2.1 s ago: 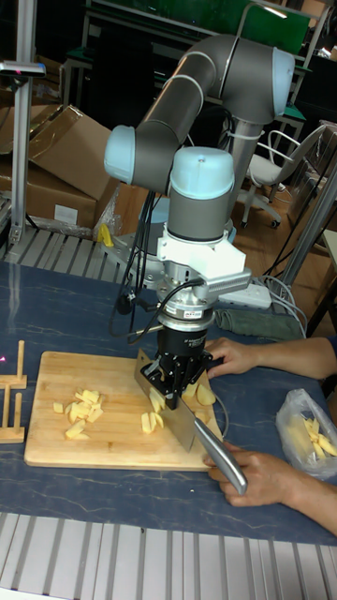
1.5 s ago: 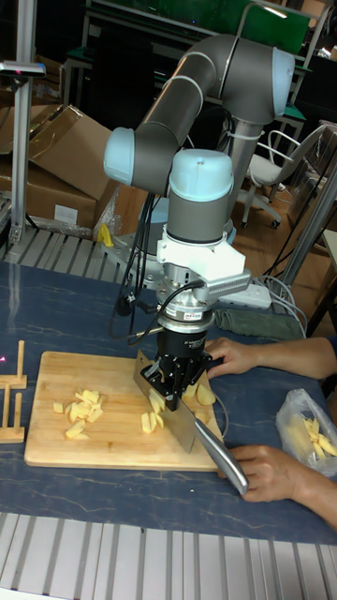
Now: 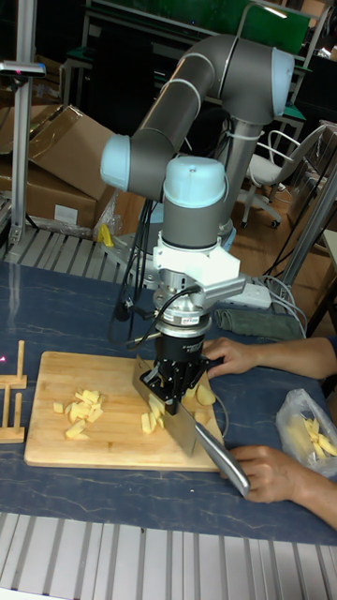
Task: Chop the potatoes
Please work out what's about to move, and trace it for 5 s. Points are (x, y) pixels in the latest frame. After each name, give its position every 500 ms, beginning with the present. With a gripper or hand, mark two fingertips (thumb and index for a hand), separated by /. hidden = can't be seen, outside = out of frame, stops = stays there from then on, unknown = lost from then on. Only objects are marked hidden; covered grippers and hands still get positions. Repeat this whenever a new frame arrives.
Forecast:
steel cleaver: (185, 424) (179, 419) (176, 415) (174, 412) (171, 410) (167, 410) (170, 408) (177, 409) (183, 409) (188, 409) (188, 407)
cut potato slices: (150, 422) (146, 423) (146, 423) (146, 423) (146, 423) (146, 423) hidden hidden hidden (137, 426) (114, 419)
cut potato slices: (156, 406) (150, 401) (149, 393) (148, 386) (146, 382) (143, 381) (147, 379) hidden hidden hidden hidden
thin potato wedge: (161, 422) hidden hidden hidden hidden (155, 449) hidden hidden hidden (155, 453) (154, 453)
black gripper: (170, 414)/(174, 412) (165, 409)/(170, 408) (163, 403)/(167, 401) (161, 396)/(165, 395) (158, 393)/(162, 392) (155, 392)/(159, 391) (159, 390)/(163, 389) (166, 390)/(170, 389) (172, 390)/(176, 389) (177, 390)/(182, 389) (177, 388)/(181, 387)
hand on the right: (230, 453)/(219, 459) (230, 453)/(220, 458) (225, 446)/(215, 451) (221, 439)/(211, 445) (206, 431)/(196, 433) (172, 417)/(163, 409) (153, 405)/(125, 399) (161, 409)/(130, 401) (168, 413)/(135, 404) (176, 416)/(143, 407) (185, 416)/(162, 414)

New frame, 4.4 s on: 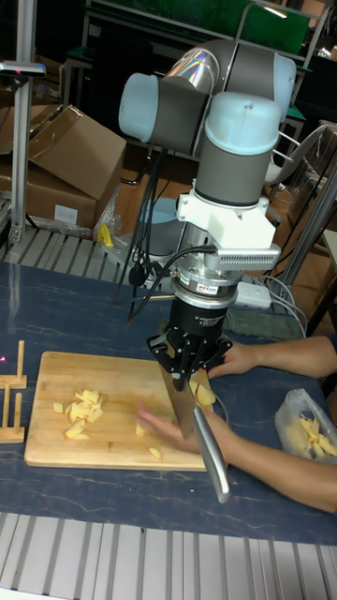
steel cleaver: (189, 410) (188, 408) (188, 406) (187, 405) (185, 406) (183, 406) (178, 409) (171, 413) (166, 410) (163, 406) (161, 405)
cut potato slices: (141, 428) (119, 420) (97, 413) (83, 409) stops
thin potato wedge: (155, 453) (154, 453) (153, 453) (152, 453) (152, 453) (152, 453) (152, 453) (82, 450) (65, 449) stops
black gripper: (177, 390)/(182, 390) (177, 388)/(181, 388) (177, 387)/(181, 386) (176, 386)/(180, 385) (174, 386)/(178, 386) (172, 387)/(176, 386) (169, 389)/(173, 389) (163, 393)/(168, 392) (160, 390)/(164, 390) (158, 386)/(162, 386) (156, 385)/(161, 385)
hand on the right: (174, 417)/(139, 406) (183, 416)/(158, 413) (192, 415)/(178, 420) (203, 420)/(192, 430) (216, 433)/(200, 443) (229, 446)/(207, 457) (186, 444)/(173, 456) (213, 441)/(198, 452) (226, 449)/(213, 469) (227, 451)/(215, 474) (227, 451)/(215, 474)

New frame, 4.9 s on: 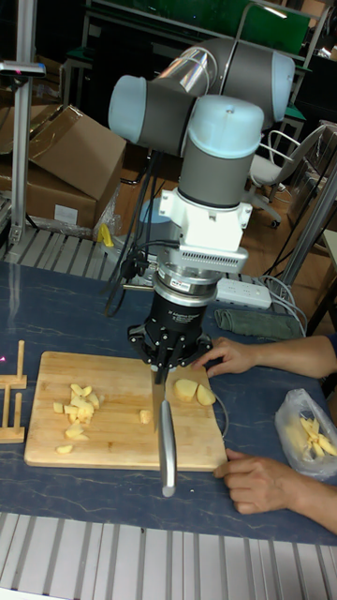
steel cleaver: (162, 403) (159, 411) (157, 418) (154, 423) (152, 417) (150, 410) (149, 410) (149, 410) (152, 410) (154, 410) (155, 411)
black gripper: (157, 384)/(161, 384) (155, 391)/(159, 391) (153, 399)/(157, 399) (151, 404)/(155, 404) (149, 399)/(154, 399) (148, 394)/(152, 394) (147, 394)/(152, 395) (147, 395)/(151, 395) (148, 394)/(152, 395) (149, 395)/(154, 395) (150, 396)/(154, 397)

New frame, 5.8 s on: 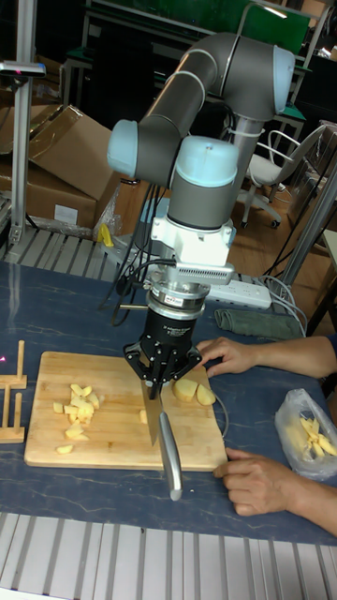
steel cleaver: (158, 413) (157, 414) (156, 415) (155, 416) (155, 418) (154, 420) (156, 417) (157, 412) (158, 411) (158, 415) (158, 418)
black gripper: (151, 399)/(155, 399) (150, 400)/(154, 400) (149, 401)/(154, 401) (148, 402)/(153, 402) (148, 404)/(152, 404) (147, 407)/(151, 407) (148, 404)/(152, 404) (150, 399)/(154, 399) (151, 398)/(155, 398) (151, 401)/(155, 401) (150, 405)/(154, 405)

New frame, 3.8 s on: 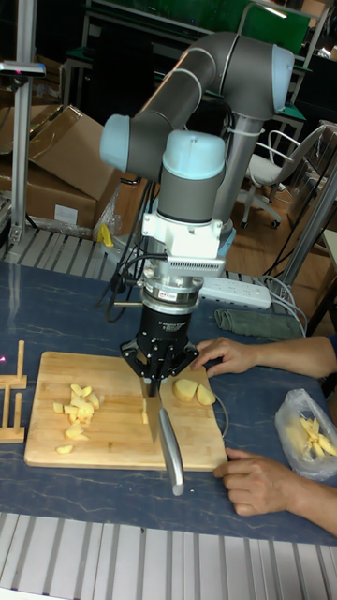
steel cleaver: (158, 410) (158, 413) (158, 417) (157, 419) (157, 419) (163, 410) (164, 409) (163, 413) (161, 418) (161, 418) (164, 413)
black gripper: (151, 396)/(155, 396) (151, 400)/(155, 400) (151, 404)/(155, 404) (150, 406)/(154, 406) (150, 406)/(154, 406) (155, 397)/(159, 397) (156, 395)/(160, 395) (154, 399)/(159, 399) (153, 404)/(157, 404) (153, 404)/(157, 404) (155, 399)/(159, 399)

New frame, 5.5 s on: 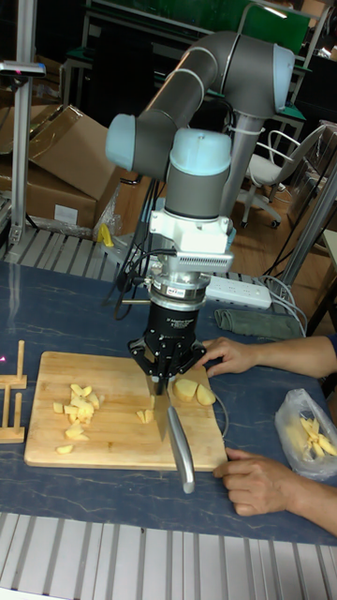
steel cleaver: (166, 408) (165, 412) (163, 417) (161, 421) (160, 422) (163, 416) (167, 409) (164, 407) (164, 404) (163, 401) (166, 408)
black gripper: (157, 394)/(162, 394) (156, 399)/(160, 399) (155, 404)/(159, 404) (153, 407)/(157, 407) (153, 409)/(157, 409) (155, 403)/(160, 403) (158, 396)/(162, 396) (156, 394)/(160, 394) (154, 391)/(158, 391) (153, 388)/(157, 388) (156, 395)/(160, 395)

